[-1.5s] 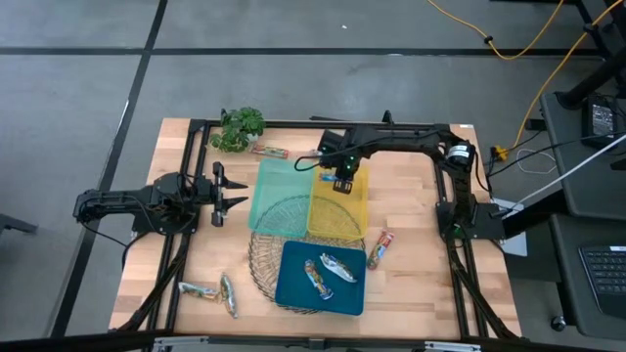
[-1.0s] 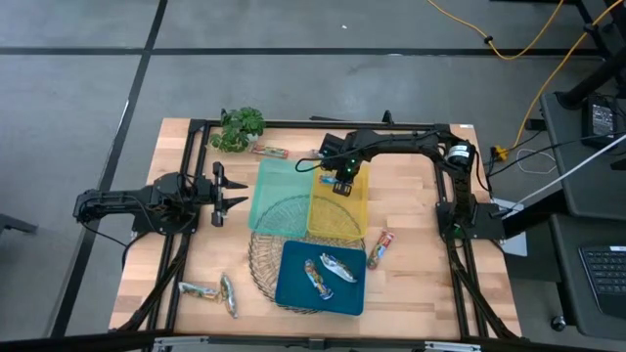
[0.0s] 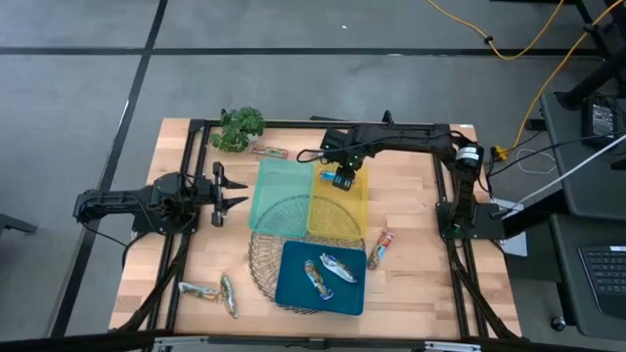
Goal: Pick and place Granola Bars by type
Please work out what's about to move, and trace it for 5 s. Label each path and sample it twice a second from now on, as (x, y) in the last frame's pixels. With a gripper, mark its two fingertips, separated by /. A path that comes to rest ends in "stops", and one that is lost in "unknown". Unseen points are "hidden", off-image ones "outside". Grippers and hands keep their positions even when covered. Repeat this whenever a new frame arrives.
robot's right gripper: (342, 176)/(346, 169) (352, 186)/(356, 178) (367, 198)/(373, 191) (375, 217)/(382, 211) (381, 230)/(389, 227) (378, 240)/(387, 236) (374, 244)/(391, 240) (378, 243)/(394, 241) (381, 243)/(390, 242) (379, 244)/(383, 243) (380, 246)/(384, 245)

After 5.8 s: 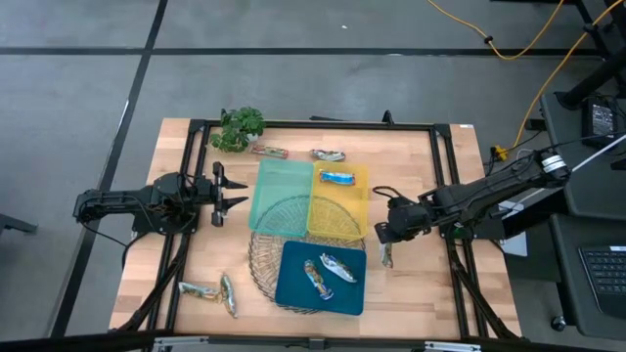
red granola bar: (385, 246) (383, 234) (383, 198) (378, 170) (360, 162) (349, 171) (337, 179) (340, 196) (337, 204) stops
robot's right gripper: (385, 241)/(388, 240) (379, 234)/(382, 233) (382, 189)/(384, 187) (368, 159)/(370, 156) (353, 157)/(354, 153) (345, 161)/(346, 157) (330, 175)/(331, 171) (336, 196)/(337, 192) (331, 201)/(332, 198) stops

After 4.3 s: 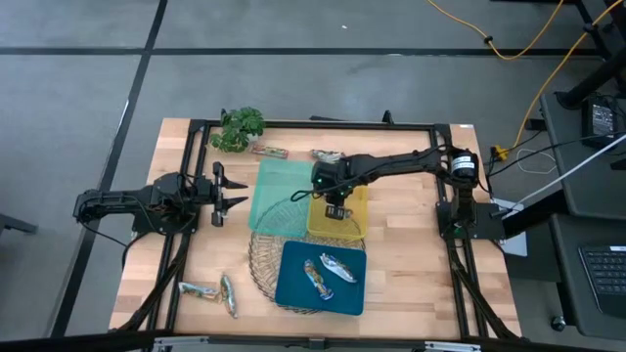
robot's left gripper: (248, 188)/(249, 197) (248, 187)/(248, 197) (248, 188)/(248, 197) (248, 187)/(248, 197) (248, 186)/(249, 196) (248, 187)/(248, 196) (248, 187)/(248, 196) (249, 186)/(249, 196) (249, 186)/(249, 195) (245, 178)/(245, 185) (240, 170)/(240, 177)
robot's right gripper: (329, 201)/(330, 198) (330, 203)/(331, 199) (326, 202)/(328, 190) (312, 192)/(316, 180) (332, 180)/(335, 167) (379, 176)/(380, 164) (402, 195)/(400, 185) (393, 201)/(392, 191) (393, 204)/(392, 198) stops

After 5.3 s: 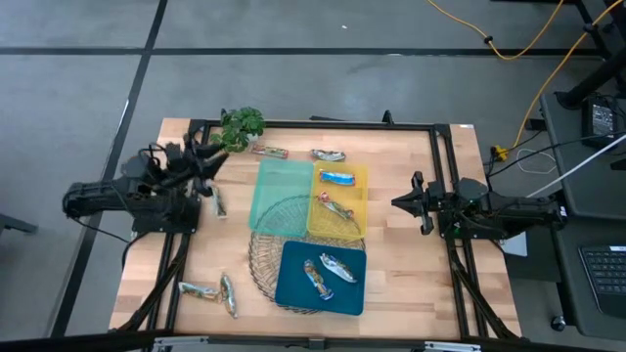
red granola bar: (270, 152) (270, 152) (270, 152) (270, 152) (270, 152) (270, 151) (269, 151) (269, 151) (268, 145) (274, 130) (282, 113)
robot's left gripper: (227, 144)/(229, 153) (229, 106)/(236, 115) (246, 104)/(251, 112) (256, 116)/(258, 126) (265, 128)/(264, 142) (270, 140)/(267, 153) (273, 147)/(271, 159) (273, 150)/(272, 159) (275, 149)/(275, 153) (285, 132)/(285, 135) (294, 112)/(294, 115)

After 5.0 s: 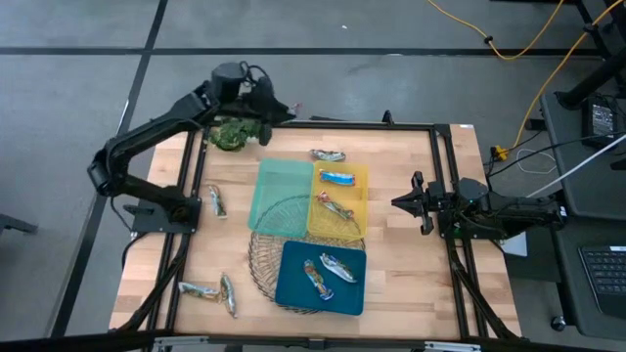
red granola bar: (282, 113) (290, 137) (297, 161) (326, 189) (335, 189) stops
robot's left gripper: (294, 112)/(294, 115) (294, 128)/(294, 132) (310, 164)/(309, 168) (334, 193)/(333, 196) (342, 191)/(342, 194) (338, 189)/(338, 192) (340, 181)/(339, 190) (365, 144)/(364, 157) (338, 113)/(337, 125) (331, 115)/(330, 127) (324, 115)/(322, 126)

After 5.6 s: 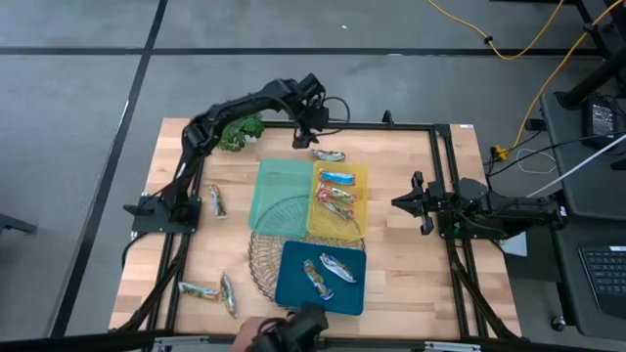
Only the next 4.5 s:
silver and blue granola bar: (328, 155) (328, 155) (328, 155) (328, 155) (329, 155) (338, 142) (348, 124) (350, 114) (346, 127) (345, 167)
robot's left gripper: (322, 133)/(318, 143) (316, 142)/(312, 152) (320, 146)/(316, 156) (318, 152)/(314, 161) (318, 154)/(317, 158) (328, 142)/(327, 145) (338, 126)/(338, 128) (336, 115)/(335, 117) (323, 130)/(322, 132) (326, 169)/(325, 171)

